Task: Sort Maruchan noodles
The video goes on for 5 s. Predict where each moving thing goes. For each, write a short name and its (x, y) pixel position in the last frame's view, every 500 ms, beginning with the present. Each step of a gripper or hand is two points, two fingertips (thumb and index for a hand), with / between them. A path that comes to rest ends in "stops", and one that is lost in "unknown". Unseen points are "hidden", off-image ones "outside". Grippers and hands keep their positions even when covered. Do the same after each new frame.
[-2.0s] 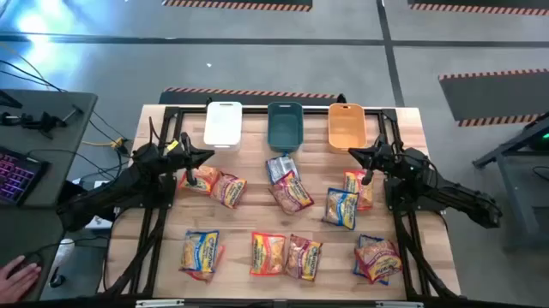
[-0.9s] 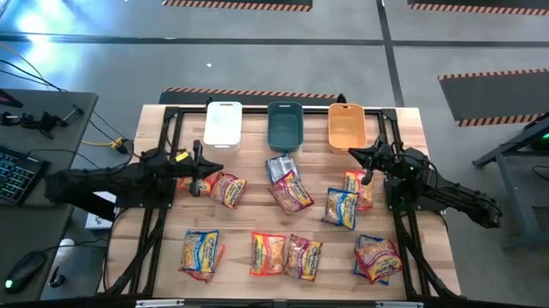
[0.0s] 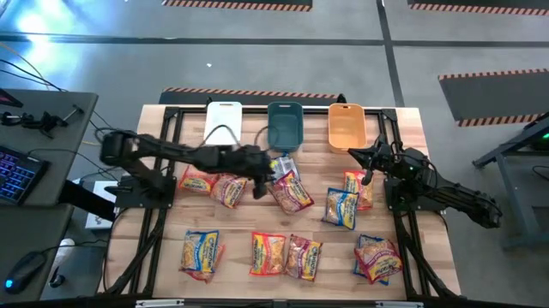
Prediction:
purple Maruchan noodle packet: (291, 192) (291, 192) (292, 192) (292, 186) (292, 171) (272, 149) (248, 126) (232, 117) (250, 162) (265, 184) (260, 182)
robot's left gripper: (276, 174)/(277, 179) (288, 168)/(292, 178) (290, 171)/(293, 181) (294, 177)/(295, 180) (294, 170)/(294, 170) (260, 140)/(260, 140) (232, 107)/(232, 107) (235, 113)/(235, 113) (249, 152)/(249, 152) (262, 172)/(262, 172) (262, 188)/(262, 190)

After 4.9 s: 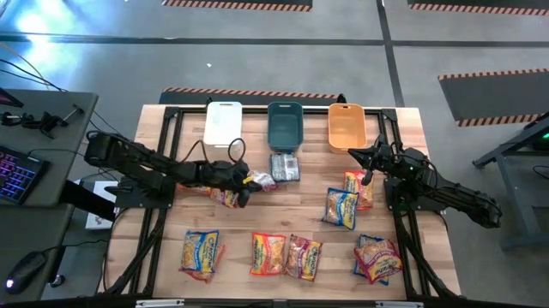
purple Maruchan noodle packet: (260, 181) (260, 185) (261, 187) (260, 189) (259, 189) (256, 185) (250, 171) (239, 144) (234, 114) (227, 104) (228, 105)
robot's left gripper: (262, 188)/(262, 189) (254, 182)/(255, 191) (255, 196)/(257, 210) (264, 199)/(266, 212) (268, 195)/(270, 208) (256, 187)/(257, 196) (251, 186)/(251, 186) (236, 137)/(236, 137) (228, 105)/(228, 105) (224, 95)/(224, 95) (224, 100)/(224, 100)

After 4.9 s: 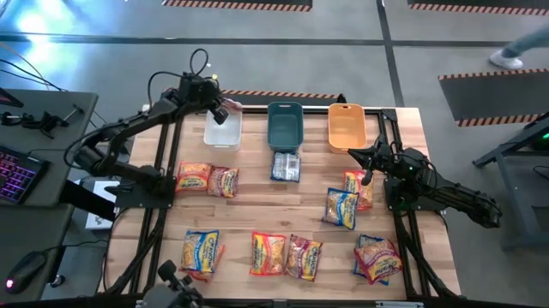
robot's left gripper: (223, 98)/(223, 98) (226, 103)/(226, 103) (230, 101)/(230, 101) (226, 103)/(226, 103) (220, 101)/(222, 102) (212, 98)/(216, 101) (217, 93)/(221, 97) (224, 92)/(230, 100) (244, 101)/(246, 104) (248, 127)/(249, 128) (244, 133)/(244, 133)
robot's right gripper: (348, 150)/(348, 150) (348, 150)/(348, 150) (348, 150)/(348, 150) (348, 150)/(348, 150) (348, 150)/(348, 150) (348, 150)/(348, 150) (348, 150)/(348, 150) (348, 150)/(349, 149) (349, 148)/(349, 148) (350, 146)/(350, 146) (340, 162)/(340, 162)

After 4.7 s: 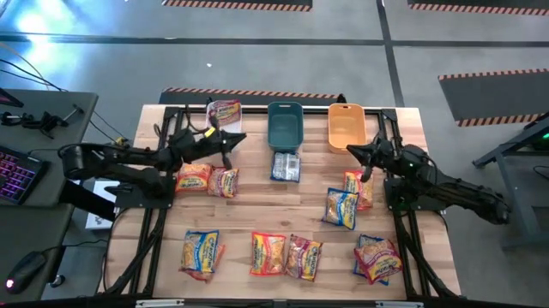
blue Maruchan noodle packet: (341, 209) (341, 209) (341, 209) (341, 209) (341, 209) (335, 205) (336, 205) (333, 168) (332, 135) (336, 122) (340, 109)
hand (bystander) on the right: outside outside outside outside outside outside outside outside (314, 21)/(316, 26) (240, 34)/(243, 39) (166, 47)/(170, 53)
robot's right gripper: (346, 147)/(346, 147) (338, 178)/(338, 178) (344, 212)/(349, 211) (348, 209)/(360, 210) (343, 211)/(356, 212) (338, 208)/(346, 209) (341, 209)/(342, 209) (345, 187)/(346, 186) (341, 127)/(341, 126) (344, 110)/(344, 110) (347, 106)/(347, 106)

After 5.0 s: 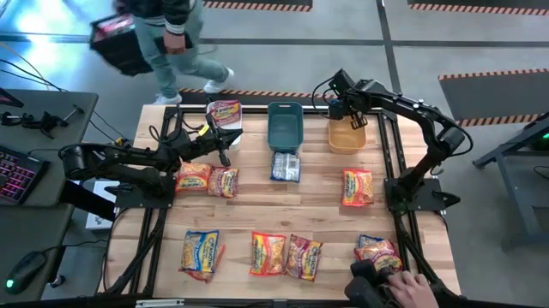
blue Maruchan noodle packet: (340, 109) (338, 107) (337, 106) (287, 103) (297, 100) (313, 105) (329, 110) (341, 114) stops
hand (operator) on the right: (390, 289)/(389, 277) (386, 293)/(385, 281) (382, 297)/(381, 286) (329, 293)/(329, 282) (342, 293)/(341, 281) (358, 291)/(357, 281) (374, 290)/(373, 280) (386, 288)/(384, 278) (382, 285)/(385, 276) (381, 284)/(387, 275) (385, 289)/(395, 281)
hand (bystander) on the left: (118, 12)/(115, 9) (95, 45)/(91, 41) (71, 78)/(67, 74) outside outside outside outside outside outside outside outside
hand (bystander) on the right: (166, 47)/(170, 53) (154, 46)/(160, 52) (142, 44)/(150, 51) (130, 59)/(139, 66) (100, 87)/(108, 92) (96, 106)/(103, 112) (92, 125)/(98, 131) (88, 139)/(93, 145) (90, 140)/(95, 147) (91, 140)/(96, 147) outside
robot's right gripper: (347, 106)/(347, 106) (343, 108)/(343, 108) (336, 96)/(336, 96) (296, 97)/(296, 97) (307, 95)/(307, 95) (348, 106)/(348, 106) (347, 109)/(347, 109) (344, 112)/(344, 112) (346, 113)/(345, 109) (346, 112)/(344, 103) (347, 110)/(347, 100)

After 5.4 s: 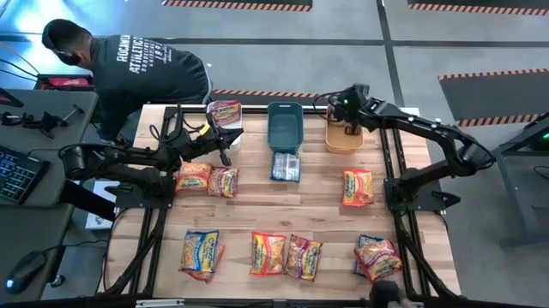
orange Maruchan noodle packet: (268, 254) (268, 254) (268, 254) (268, 254) (268, 254) (268, 254) (268, 254) (268, 255) (269, 246) (273, 218) (275, 209)
robot's left gripper: (244, 130)/(244, 130) (243, 129)/(243, 129) (243, 129)/(243, 129) (244, 130)/(244, 131) (258, 156)/(258, 156) (250, 206)/(250, 210) (256, 228)/(257, 236) (257, 239)/(256, 247) (259, 236)/(258, 236) (265, 206)/(265, 206) (270, 202)/(270, 202)
robot's right gripper: (349, 112)/(350, 105) (346, 130)/(346, 130) (348, 128)/(348, 128) (340, 117)/(340, 117) (323, 133)/(323, 133) (319, 141)/(319, 141) (317, 148)/(317, 148) (316, 157)/(316, 157) (314, 159)/(314, 159) (295, 183)/(293, 174) (282, 198)/(274, 186)

